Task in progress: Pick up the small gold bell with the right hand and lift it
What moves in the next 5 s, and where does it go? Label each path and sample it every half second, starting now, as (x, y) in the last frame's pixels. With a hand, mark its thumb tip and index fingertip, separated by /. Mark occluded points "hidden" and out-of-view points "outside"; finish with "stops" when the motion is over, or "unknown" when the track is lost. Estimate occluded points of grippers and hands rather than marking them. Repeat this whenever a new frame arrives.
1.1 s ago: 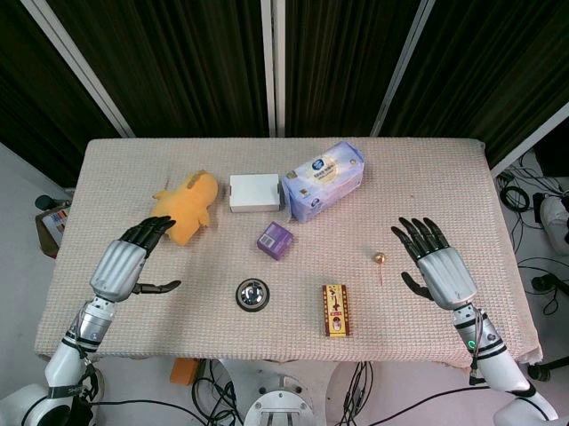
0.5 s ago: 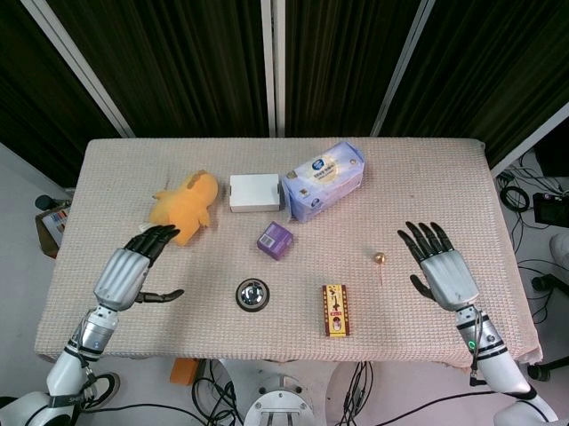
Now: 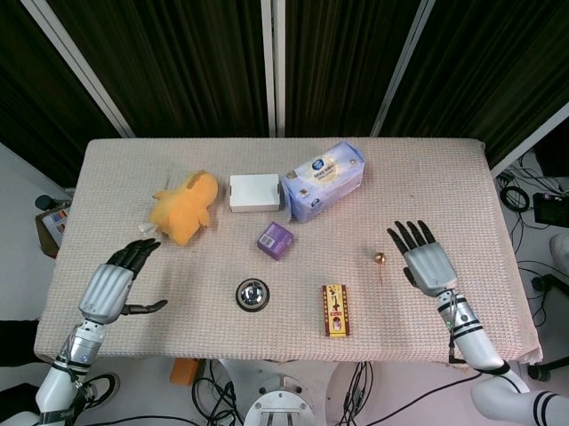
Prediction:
small gold bell: (380, 258) (380, 258) (380, 258) (380, 258) (380, 258) (379, 258) (379, 259) (378, 256) (370, 248) (371, 243) (376, 241)
right robot hand: (405, 268)/(388, 229) (391, 265)/(378, 238) (389, 264)/(381, 245) (383, 260)/(378, 249) (382, 259)/(379, 252) (382, 258)/(379, 252) (381, 258)/(380, 253) (380, 254)/(378, 251) (375, 247)/(373, 242) (376, 243)/(375, 238) (380, 241)/(380, 237)

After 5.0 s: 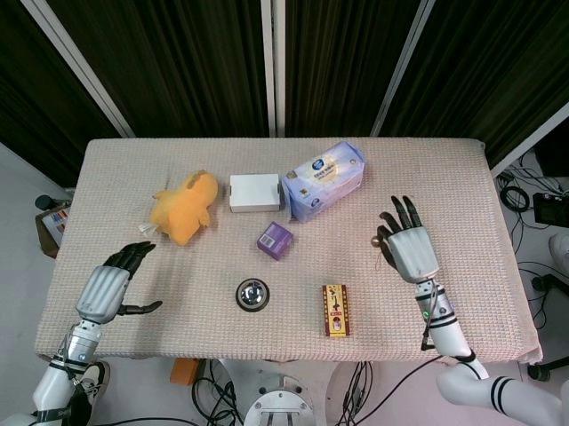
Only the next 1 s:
small gold bell: (376, 241) (384, 261) (387, 265)
right robot hand: (380, 241)/(380, 237) (388, 261)/(385, 256) (389, 264)/(387, 260)

